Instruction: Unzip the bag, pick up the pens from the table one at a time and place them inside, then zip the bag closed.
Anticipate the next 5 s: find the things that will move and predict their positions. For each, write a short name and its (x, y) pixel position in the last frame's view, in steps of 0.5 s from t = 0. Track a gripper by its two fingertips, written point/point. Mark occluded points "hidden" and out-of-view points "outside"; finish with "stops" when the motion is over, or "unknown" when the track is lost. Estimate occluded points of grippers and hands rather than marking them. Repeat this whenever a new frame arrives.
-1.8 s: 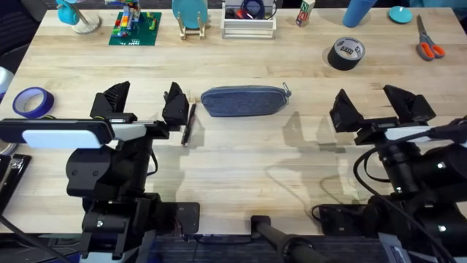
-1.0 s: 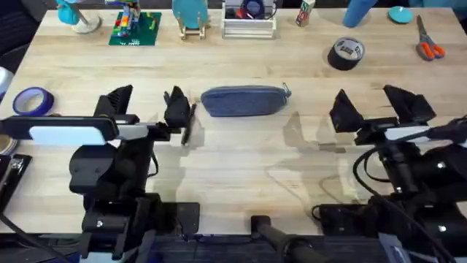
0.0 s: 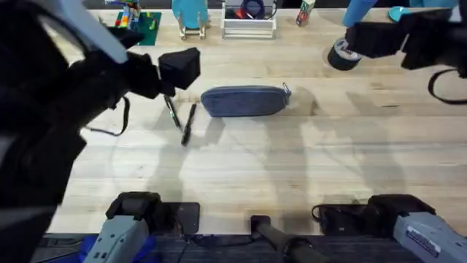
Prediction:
robot's left gripper: (145, 35)/(190, 47) (169, 38)/(207, 54) (195, 53)/(220, 86) (192, 48)/(211, 81) (196, 54)/(210, 85) (199, 64)/(211, 93) (202, 75)/(212, 100) (207, 78)/(216, 104) (217, 83)/(224, 109) (217, 83)/(224, 110) (221, 93)/(222, 97)
robot's right gripper: (351, 30)/(394, 25) (342, 38)/(381, 34) (341, 38)/(380, 34) (340, 42)/(377, 38) stops

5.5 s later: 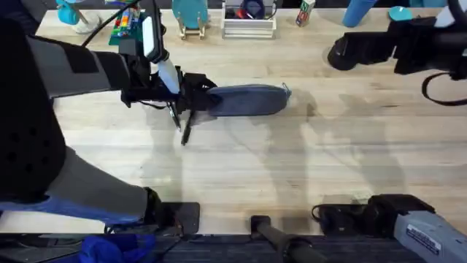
robot's right gripper: (340, 42)/(377, 38) (338, 45)/(374, 41) (343, 26)/(372, 25) (336, 53)/(354, 36) (333, 61)/(343, 26) (328, 69)/(333, 33) (316, 80)/(315, 47) (312, 89)/(309, 57) (305, 97)/(299, 67) (298, 103)/(289, 73) (294, 111)/(283, 81)

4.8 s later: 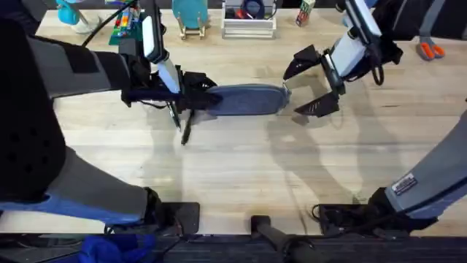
robot's right gripper: (296, 109)/(285, 79) (294, 109)/(282, 80) (290, 109)/(279, 80) (287, 105)/(279, 86) (286, 100)/(282, 90) (289, 92)/(288, 90) (288, 91)/(288, 91) (289, 88)/(289, 88) (290, 83)/(290, 83) (290, 81)/(290, 81) (291, 78)/(291, 78)

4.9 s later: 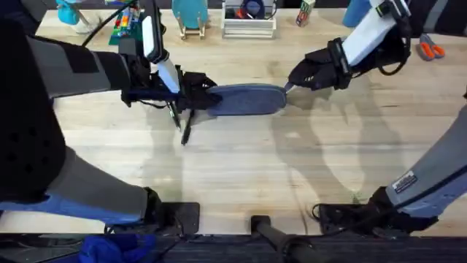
robot's right gripper: (291, 78)/(291, 78) (294, 71)/(294, 71) (298, 88)/(290, 55) (305, 98)/(295, 68) (307, 105)/(295, 76) (299, 103)/(291, 78) (296, 106)/(289, 83) (288, 108)/(281, 88) (285, 99)/(283, 94) (287, 96)/(287, 96) (288, 94)/(288, 94)

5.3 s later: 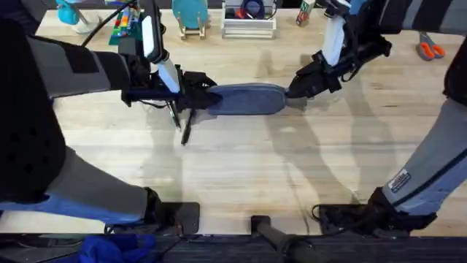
robot's right gripper: (288, 93)/(288, 93) (289, 87)/(289, 87) (285, 83)/(285, 83) (276, 82)/(276, 82) (268, 80)/(268, 80) (259, 79)/(259, 79) (242, 77)/(242, 77) (225, 79)/(225, 79) (212, 80)/(212, 80) (214, 93)/(209, 68) (224, 77)/(227, 60)

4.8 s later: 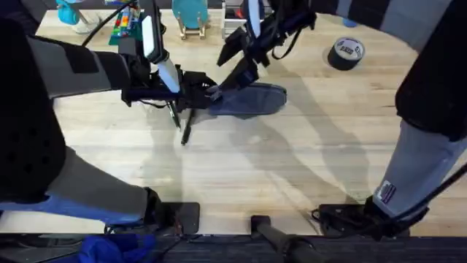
robot's left gripper: (221, 92)/(221, 92) (221, 92)/(221, 92) (219, 78)/(226, 106) (220, 81)/(226, 108) (211, 71)/(221, 105) (205, 85)/(217, 118) stops
robot's right gripper: (219, 85)/(218, 63) (225, 73)/(229, 56) (225, 73)/(229, 57) (229, 76)/(235, 61) (237, 70)/(245, 50) (248, 72)/(257, 54) (257, 78)/(269, 58) (256, 73)/(267, 41) (261, 71)/(270, 44) (263, 66)/(263, 65) (260, 67)/(260, 67)

